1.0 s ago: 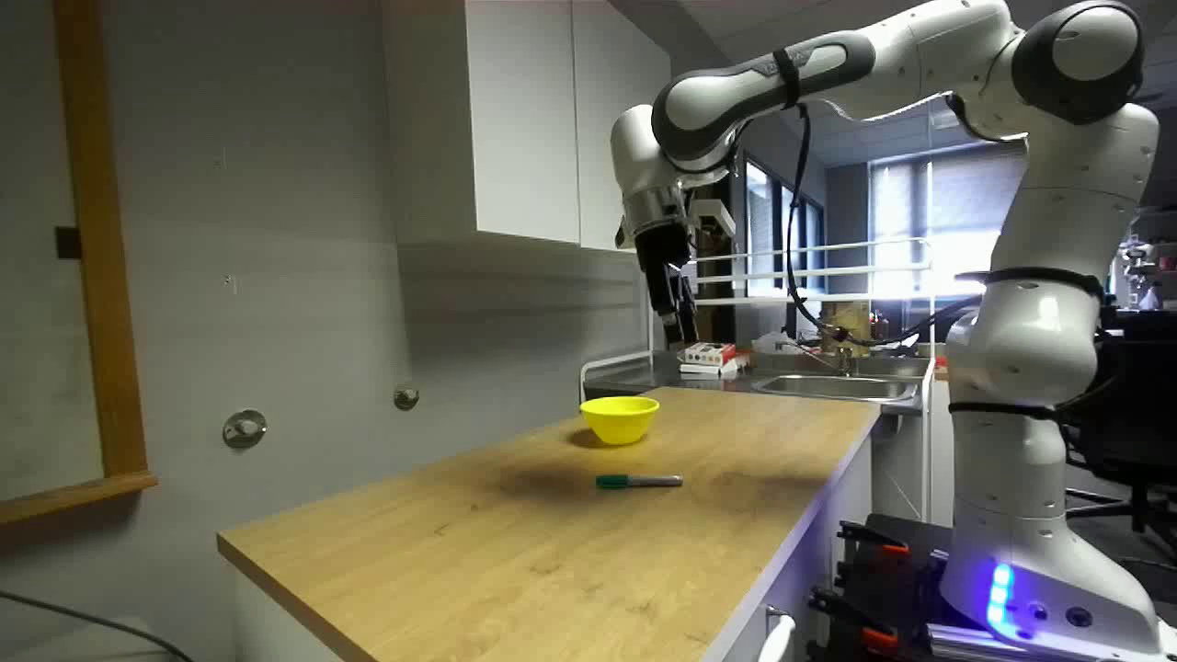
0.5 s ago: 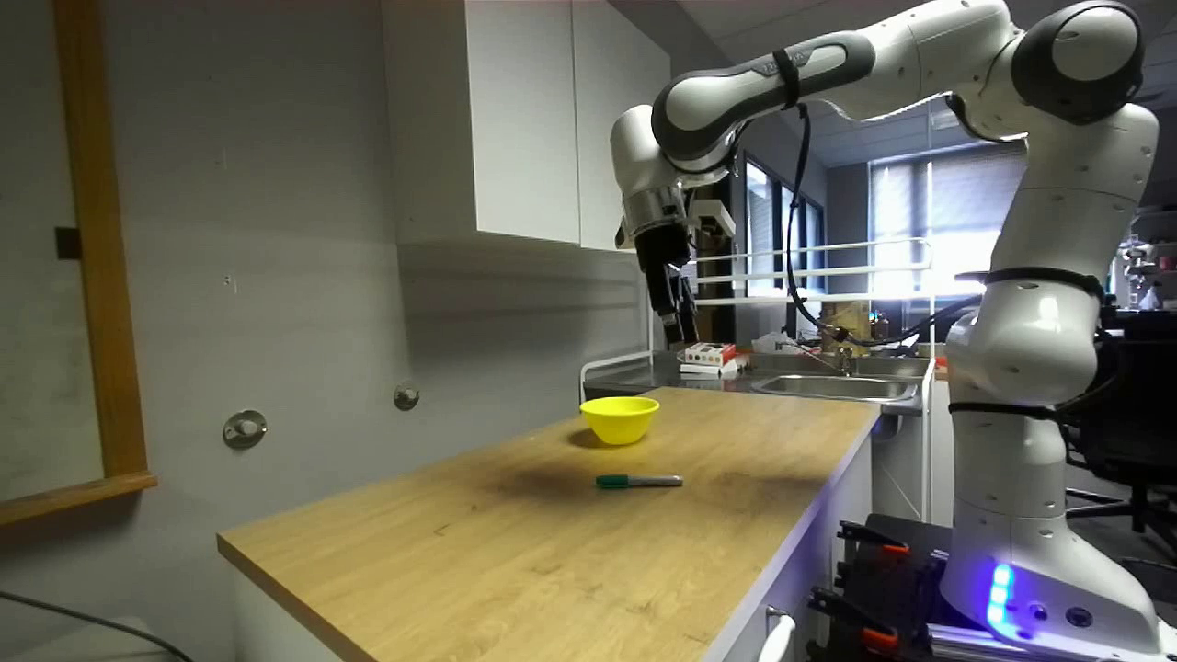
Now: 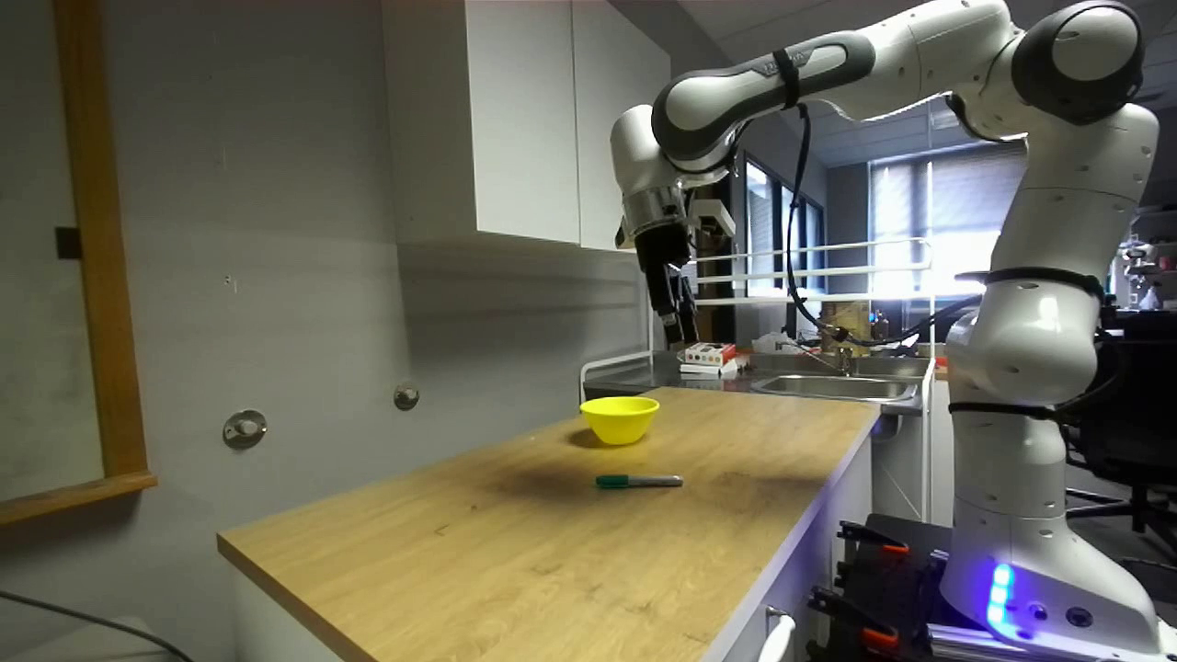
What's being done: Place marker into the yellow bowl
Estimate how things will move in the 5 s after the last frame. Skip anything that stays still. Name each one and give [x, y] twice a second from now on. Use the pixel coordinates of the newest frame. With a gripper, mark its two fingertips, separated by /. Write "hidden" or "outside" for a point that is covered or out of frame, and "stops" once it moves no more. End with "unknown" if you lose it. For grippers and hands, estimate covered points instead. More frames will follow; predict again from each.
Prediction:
marker with green cap: [638, 482] [638, 482] [638, 482] [638, 482] [638, 482] [638, 482] [638, 482] [638, 481] [637, 473] [624, 437] [612, 401]
gripper: [690, 341]/[676, 341] [688, 346]/[675, 349] [676, 394]/[664, 403] [660, 438]/[647, 449] [660, 457]/[649, 471] [662, 459]/[653, 474] [655, 468]/[646, 483] [648, 479]/[642, 489] [643, 478]/[641, 481] [637, 464]/[635, 467] [621, 408]/[619, 411]

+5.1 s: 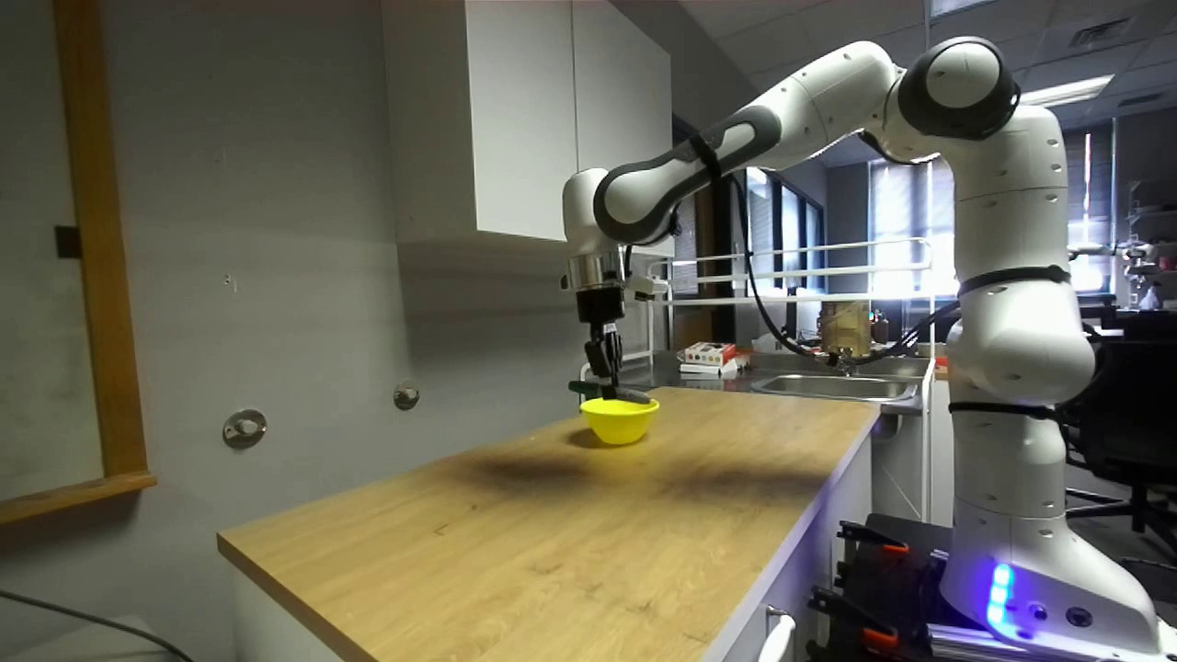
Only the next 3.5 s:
marker with green cap: [609, 392] [583, 363] [574, 346] [585, 356] [584, 381] [586, 402] [604, 410] [616, 414]
gripper: [613, 395]/[610, 397] [582, 357]/[578, 359] [575, 345]/[571, 346] [592, 355]/[588, 356] [584, 382]/[579, 383] [587, 412]/[583, 413] [610, 408]/[594, 410] [628, 388]/[602, 387]

